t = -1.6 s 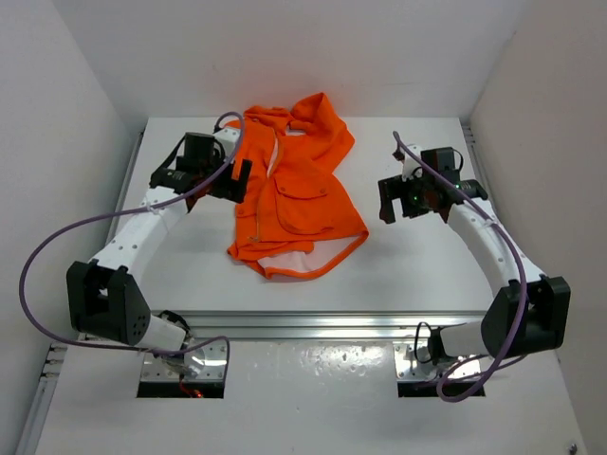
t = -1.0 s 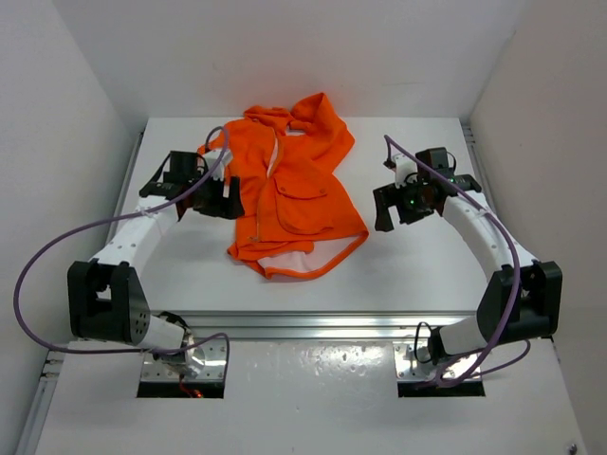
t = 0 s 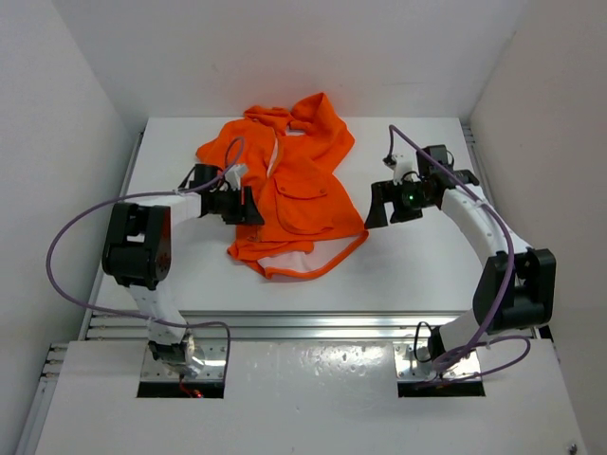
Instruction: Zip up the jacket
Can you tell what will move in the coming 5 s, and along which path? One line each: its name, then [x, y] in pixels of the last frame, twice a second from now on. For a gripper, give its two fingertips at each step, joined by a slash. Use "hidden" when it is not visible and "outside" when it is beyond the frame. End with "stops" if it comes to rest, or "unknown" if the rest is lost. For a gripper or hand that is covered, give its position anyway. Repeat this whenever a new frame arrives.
robot's left gripper: [254, 223]/[264, 222] [265, 222]/[270, 222] [268, 234]/[269, 234] [298, 212]/[298, 212] [310, 195]/[310, 195] [313, 192]/[313, 192] [316, 192]/[316, 191] [313, 194]/[314, 192] [314, 192]/[315, 191] [315, 195]/[316, 193] [314, 199]/[314, 199]
robot's right gripper: [367, 225]/[390, 221] [368, 225]/[390, 220] [360, 222]/[381, 219] [333, 210]/[351, 213] [319, 196]/[332, 203] [306, 201]/[314, 206] [309, 200]/[309, 201] [313, 202]/[313, 202] [310, 208]/[310, 208] [310, 214]/[310, 214] [311, 214]/[312, 214]

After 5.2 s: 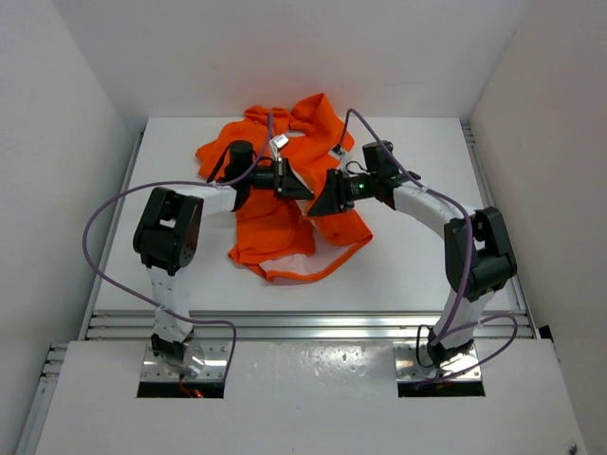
robot's left gripper: [315, 197]/[315, 197] [315, 194]/[315, 194] [316, 192]/[316, 192] [317, 192]/[317, 192] [318, 191]/[318, 191] [320, 192]/[320, 191] [293, 186]/[298, 187] [294, 249]/[297, 252] [284, 245]/[292, 250] [277, 231]/[277, 231] [239, 205]/[239, 205]
robot's right gripper: [309, 213]/[315, 213] [309, 202]/[318, 207] [311, 206]/[316, 209] [309, 206]/[313, 208] [308, 205]/[311, 207] [313, 206]/[313, 206] [340, 218]/[340, 218] [353, 225]/[353, 225] [351, 229]/[351, 229] [350, 226]/[350, 226] [342, 222]/[342, 222]

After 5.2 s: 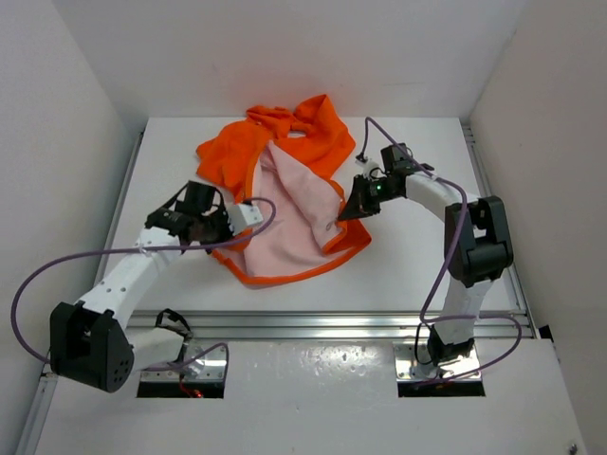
robot's left gripper: [223, 239]/[223, 239] [197, 246]/[198, 249] [207, 242]/[217, 258] [217, 256]/[233, 280] [223, 265]/[241, 287] [230, 268]/[239, 278] [232, 253]/[232, 253] [259, 204]/[260, 204] [277, 198]/[278, 198] [283, 193]/[284, 193] [289, 204]/[289, 205]
robot's right gripper: [341, 218]/[341, 218] [340, 218]/[340, 218] [340, 219]/[340, 219] [341, 220]/[341, 220] [343, 221]/[343, 221] [344, 222]/[344, 222] [342, 222]/[342, 222] [329, 202]/[329, 202] [316, 193]/[316, 193] [311, 209]/[311, 209] [310, 210]/[310, 210]

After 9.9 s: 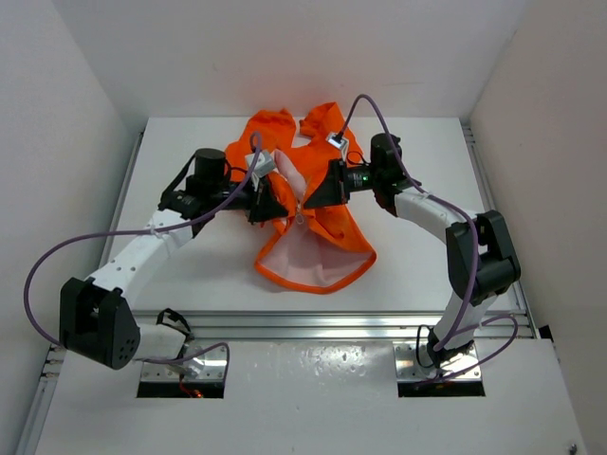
robot's left gripper: [288, 212]/[288, 213] [289, 219]/[290, 220] [291, 220]/[291, 221] [270, 214]/[279, 233] [275, 231]/[277, 235] [277, 221]/[277, 221] [277, 252]/[283, 267] [283, 253]/[290, 264] [295, 249]/[298, 259] [299, 240]/[303, 249] [306, 233]/[309, 242]
robot's right gripper: [305, 204]/[305, 204] [305, 208]/[305, 208] [305, 208]/[305, 208] [308, 208]/[308, 208] [307, 206]/[307, 206] [312, 214]/[312, 214] [315, 223]/[315, 223] [315, 220]/[315, 220] [311, 221]/[311, 221] stops

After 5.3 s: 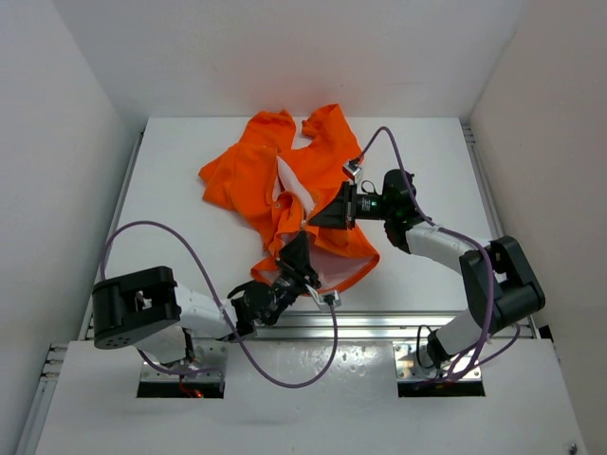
robot's left gripper: [306, 233]/[307, 238] [305, 233]/[305, 234] [300, 228]/[300, 228] [297, 221]/[297, 221] [304, 225]/[304, 225] [314, 231]/[314, 231] [318, 245]/[318, 245] [325, 273]/[325, 273] [324, 261]/[324, 261] [325, 257]/[325, 257] [323, 250]/[323, 250]
robot's right gripper: [309, 222]/[309, 222] [309, 221]/[309, 221] [309, 224]/[309, 224] [309, 226]/[309, 226] [310, 232]/[310, 232] [317, 246]/[317, 246] [329, 258]/[329, 258] [338, 262]/[342, 259] [340, 266]/[342, 265] [328, 270]/[331, 270] [325, 271]/[333, 275]

